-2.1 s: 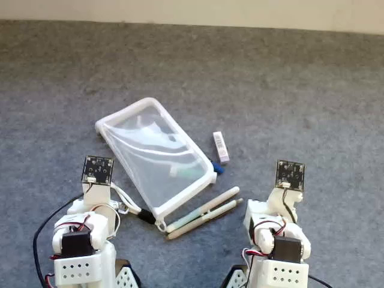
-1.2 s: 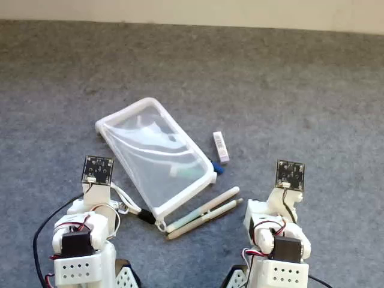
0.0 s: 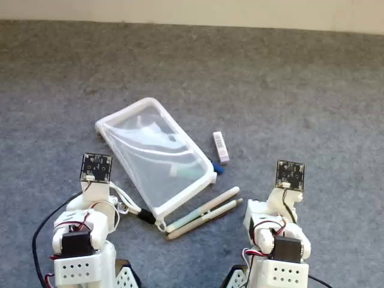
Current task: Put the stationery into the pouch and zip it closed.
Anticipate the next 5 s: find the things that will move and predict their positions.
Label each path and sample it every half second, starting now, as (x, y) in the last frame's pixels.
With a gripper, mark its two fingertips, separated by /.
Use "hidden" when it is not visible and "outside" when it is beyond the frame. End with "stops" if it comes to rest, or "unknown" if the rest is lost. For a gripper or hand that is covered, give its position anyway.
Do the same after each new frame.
translucent white zipper pouch: (156, 158) (156, 158) (156, 158) (156, 158) (156, 158) (149, 144) (139, 121) (136, 115) stops
left gripper: (95, 207)/(103, 207) (83, 191)/(91, 191) (80, 191)/(89, 191) (80, 191)/(89, 191) (80, 191)/(90, 191) (75, 189)/(91, 185) (71, 186)/(91, 180) stops
right gripper: (263, 207)/(271, 208) (266, 185)/(274, 187) (247, 173)/(254, 173) (220, 182)/(226, 180) (191, 196)/(197, 192) (183, 182)/(190, 178) (178, 154)/(185, 150) (176, 146)/(183, 143) (162, 158)/(176, 154) (149, 171)/(168, 165) (147, 176)/(163, 170)

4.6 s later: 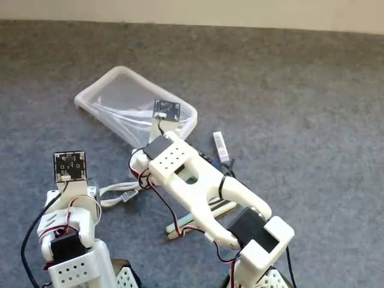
translucent white zipper pouch: (136, 115) (136, 114) (135, 114) (134, 114) (133, 114) (133, 115) (134, 116) (134, 116) (131, 114) (138, 116) (145, 122)
left gripper: (71, 185)/(91, 179) (71, 185)/(91, 179) (71, 185)/(91, 179) (69, 184)/(93, 177) (64, 180)/(99, 173) (77, 172)/(115, 169) (93, 164)/(134, 166) (110, 156)/(153, 163) (114, 154)/(144, 155) (110, 153)/(127, 150) (97, 153)/(105, 152)
right gripper: (147, 173)/(166, 167) (147, 177)/(163, 170) (147, 180)/(159, 173) (150, 182)/(159, 176) (157, 183)/(164, 178) (158, 176)/(166, 171) (158, 167)/(166, 163) (158, 158)/(167, 154) (159, 163)/(167, 159) (161, 165)/(169, 161) (170, 158)/(179, 155)

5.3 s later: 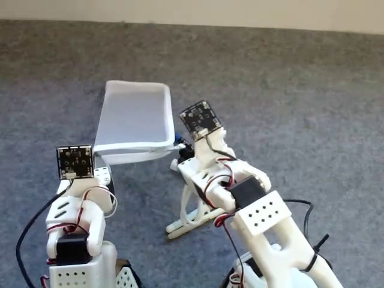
translucent white zipper pouch: (135, 122) (132, 122) (136, 125) (138, 130) (135, 134) (132, 137) stops
left gripper: (89, 154)/(97, 152) (87, 154)/(94, 152) (84, 154)/(108, 155) (87, 156)/(108, 158) (89, 158)/(100, 159) (88, 161)/(96, 161) (88, 162)/(95, 162) stops
right gripper: (181, 151)/(190, 148) (183, 151)/(191, 148) (180, 156)/(188, 153) (178, 162)/(187, 158) (187, 162)/(201, 156) (203, 158)/(223, 150) (212, 152)/(234, 145) (212, 148)/(232, 143) (212, 147)/(231, 142) (213, 145)/(225, 142) (213, 143)/(225, 141)

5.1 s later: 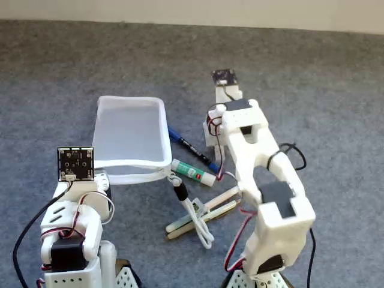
translucent white zipper pouch: (131, 139) (128, 140) (123, 139) (125, 134) (130, 126) (131, 123) (131, 122) (131, 122) (131, 122) (133, 120) (135, 119)
white eraser: (220, 146) (224, 145) (225, 141) (225, 141) (226, 129) (209, 118) (178, 107) (151, 105) (139, 105) (133, 106) (133, 108)
left gripper: (88, 165)/(95, 165) (84, 164)/(92, 164) (77, 155)/(85, 155) (75, 137)/(83, 137) (80, 129)/(87, 129) (82, 126)/(89, 126) stops
right gripper: (214, 142)/(225, 140) (218, 140)/(229, 139) (219, 136)/(231, 135) (219, 135)/(231, 135) (219, 125)/(232, 123) (201, 116)/(215, 113) (169, 109)/(186, 102) (141, 107)/(160, 99) (130, 106)/(148, 99) (125, 107)/(142, 99) (124, 110)/(140, 99)

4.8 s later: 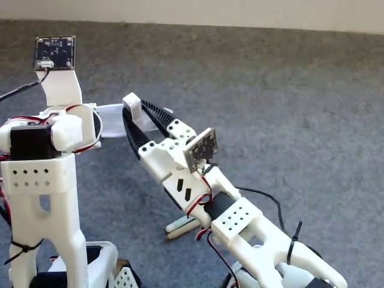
translucent white zipper pouch: (134, 119) (136, 119) (134, 121) (133, 122) (123, 119) (109, 116) (103, 115) (99, 115) (96, 114) (102, 115) (114, 118)
white eraser: (133, 108) hidden hidden (118, 128) (109, 127) (96, 126) hidden hidden hidden hidden hidden
blue and black marker: hidden hidden hidden (193, 149) (193, 149) (193, 149) (192, 149) (192, 149) (192, 149) (196, 143) (204, 133)
left gripper: (83, 125)/(91, 125) (85, 125)/(92, 125) (84, 125)/(91, 125) (83, 125)/(91, 125) (74, 125)/(81, 124) (61, 126)/(69, 124) (55, 127)/(62, 125) (51, 128)/(58, 126) (47, 129)/(54, 126) (53, 128)/(60, 126) (66, 126)/(73, 125)
right gripper: (125, 109)/(141, 101) (122, 111)/(139, 97) (140, 119)/(157, 106) (158, 128)/(175, 115) (186, 118)/(205, 109) (188, 126)/(208, 118) (185, 134)/(202, 126) (183, 135)/(196, 129) (182, 137)/(190, 132) (186, 130)/(192, 126) (193, 118)/(200, 114)

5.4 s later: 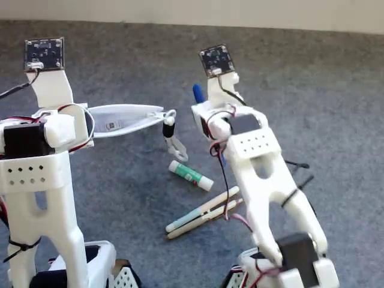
blue and black marker: (209, 125) (213, 115) (193, 115) (166, 137) (157, 124) (149, 110) (140, 96) (140, 96) (140, 96) (140, 93) (139, 82)
right gripper: (199, 108)/(206, 105) (203, 100)/(213, 96) (184, 102)/(196, 98) (156, 125)/(170, 119) (149, 113)/(163, 107) (142, 100)/(157, 95) (135, 87)/(150, 82) (134, 86)/(148, 81) (132, 85)/(147, 80) (131, 81)/(145, 75) (129, 68)/(144, 62)

